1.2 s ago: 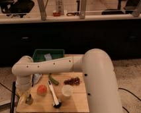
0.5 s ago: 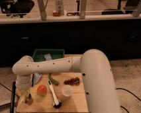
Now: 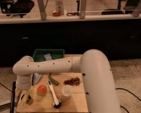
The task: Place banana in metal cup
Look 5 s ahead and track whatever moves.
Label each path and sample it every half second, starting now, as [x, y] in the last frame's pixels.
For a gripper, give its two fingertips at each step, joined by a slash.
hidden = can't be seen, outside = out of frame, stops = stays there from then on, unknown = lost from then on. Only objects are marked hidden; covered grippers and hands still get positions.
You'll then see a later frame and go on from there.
robot's right gripper: [32, 99]/[12, 98] [32, 99]/[12, 97] [33, 98]/[13, 97] [33, 97]/[14, 95] [34, 96]/[14, 94] stops

